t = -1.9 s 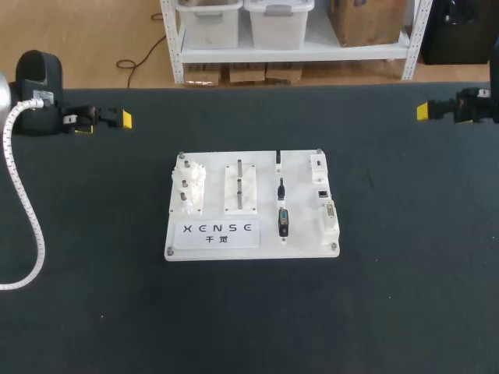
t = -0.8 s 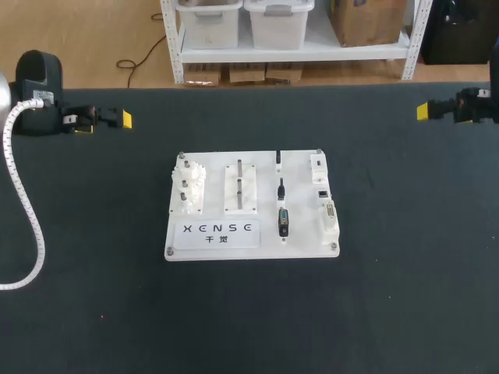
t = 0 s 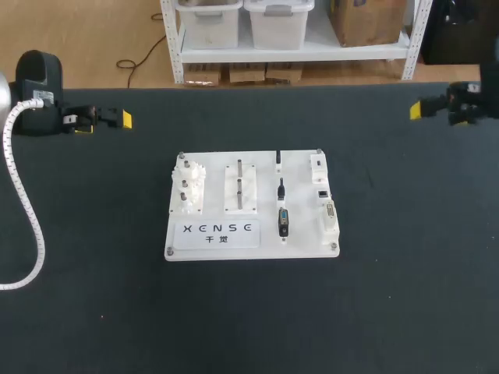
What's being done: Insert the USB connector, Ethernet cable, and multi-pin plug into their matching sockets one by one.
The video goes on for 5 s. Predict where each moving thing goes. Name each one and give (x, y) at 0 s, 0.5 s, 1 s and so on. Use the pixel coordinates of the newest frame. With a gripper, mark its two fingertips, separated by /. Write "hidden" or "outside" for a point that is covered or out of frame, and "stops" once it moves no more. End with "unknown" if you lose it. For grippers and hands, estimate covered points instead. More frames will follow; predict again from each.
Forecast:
robot's right gripper: (414, 116)/(449, 121) (349, 117)/(392, 120) (300, 139)/(346, 138) (276, 147)/(322, 147) (267, 153)/(312, 153) (261, 151)/(306, 151) (262, 154)/(306, 156) (263, 155)/(299, 156) (273, 157)/(290, 158) (277, 161)/(288, 161) (279, 160)/(283, 160)

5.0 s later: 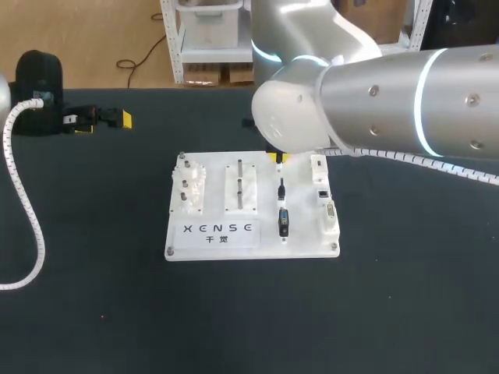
small black USB connector: (279, 157) (279, 157) (280, 147) (299, 148) (310, 150) (316, 153) (320, 155) stops
robot's right gripper: (279, 160)/(283, 160) (279, 160)/(284, 160) (280, 149)/(284, 150) (298, 149)/(302, 149) (315, 155)/(319, 155) (321, 157)/(325, 157) (320, 158)/(324, 158) (319, 160)/(324, 160) (321, 161)/(325, 161) (320, 161)/(325, 161) (313, 162)/(324, 163)

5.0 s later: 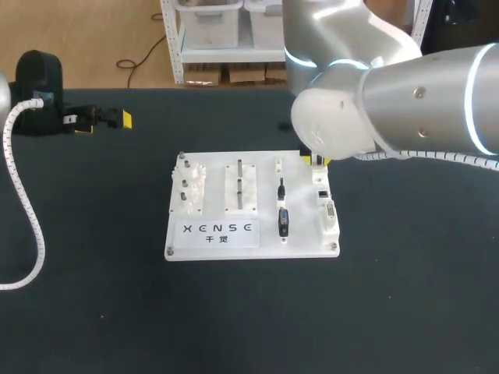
black Ethernet plug: (281, 189) (281, 189) (281, 189) (281, 189) (281, 189) (281, 189) (280, 183) (304, 179) (323, 177) (327, 180) (324, 183)
robot's right gripper: (313, 162)/(324, 163) (278, 153)/(322, 155) (264, 187)/(311, 189) (271, 191)/(299, 191) (275, 193)/(293, 193) (279, 197)/(287, 196) (278, 190)/(285, 190) (301, 182)/(308, 182) (323, 183)/(331, 183) (325, 188)/(332, 188) (323, 189)/(330, 189)

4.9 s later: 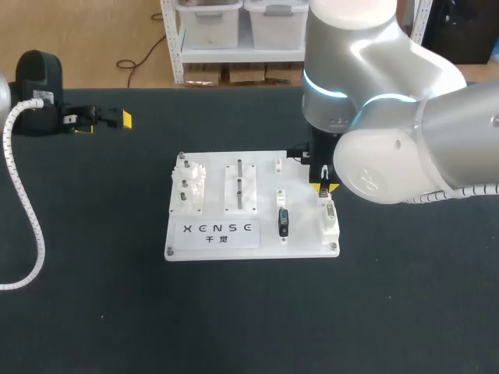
robot's right gripper: (322, 189)/(330, 189) (322, 190)/(330, 191) (322, 191)/(330, 192) (298, 170)/(331, 171) (274, 192)/(322, 190) (265, 206)/(313, 202) (263, 215)/(312, 211) (262, 221)/(311, 218) (279, 224)/(299, 224) (281, 225)/(294, 224) (282, 225)/(291, 224)

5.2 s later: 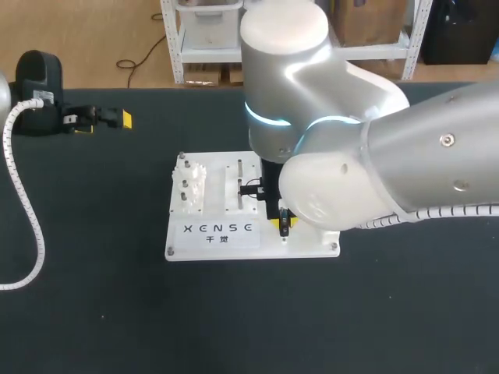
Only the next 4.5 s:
black multi-pin plug: (284, 223) (284, 221) (294, 210) (304, 198) (324, 195) (332, 199) (333, 201) stops
robot's right gripper: (282, 225)/(291, 224) (282, 224)/(291, 223) (284, 218)/(293, 217) (298, 200)/(307, 200) (320, 196)/(330, 196) (330, 201)/(339, 201) (331, 204)/(340, 204) stops

